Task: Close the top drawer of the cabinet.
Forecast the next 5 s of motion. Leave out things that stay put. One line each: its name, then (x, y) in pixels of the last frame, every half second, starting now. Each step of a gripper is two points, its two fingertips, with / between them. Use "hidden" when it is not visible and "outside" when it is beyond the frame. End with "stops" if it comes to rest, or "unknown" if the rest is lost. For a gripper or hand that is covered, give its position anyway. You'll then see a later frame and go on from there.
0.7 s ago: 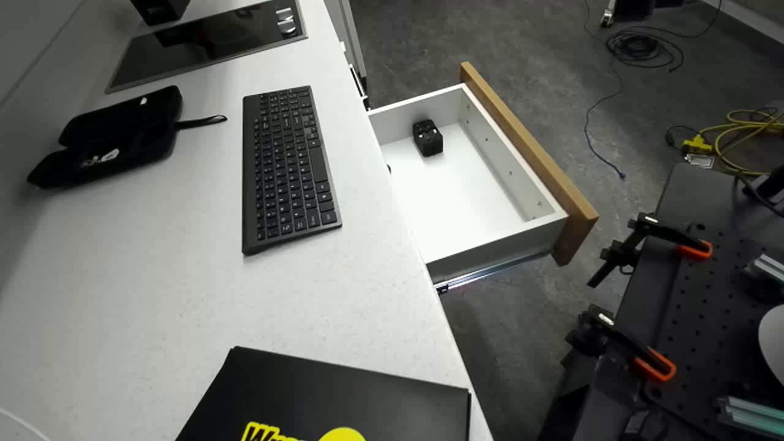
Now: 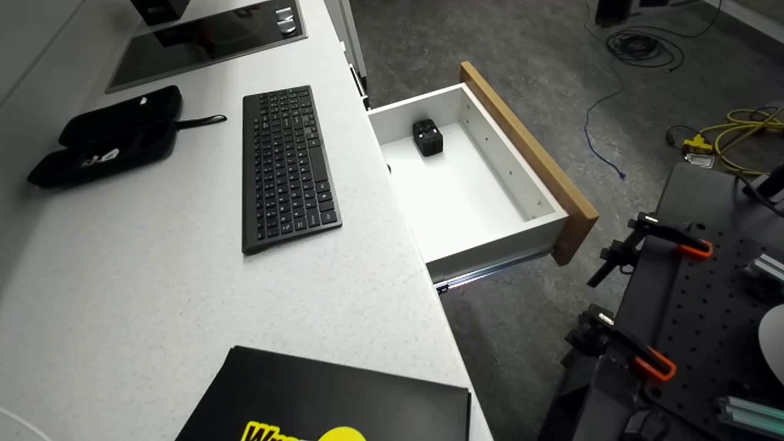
white drawer with wooden front: (472, 179) (472, 179) (472, 179) (472, 179) (472, 179) (472, 179) (444, 187) (404, 199) (363, 210) (356, 212) hidden
black robot gripper: (605, 27)/(655, 5) (586, 47)/(637, 26) (566, 67)/(619, 47) (558, 81)/(610, 62) (549, 94)/(599, 79) (523, 115)/(570, 106) (491, 132)/(536, 124) (459, 145)/(502, 135) (426, 159)/(468, 146) (412, 164)/(454, 152) (389, 171)/(432, 168)

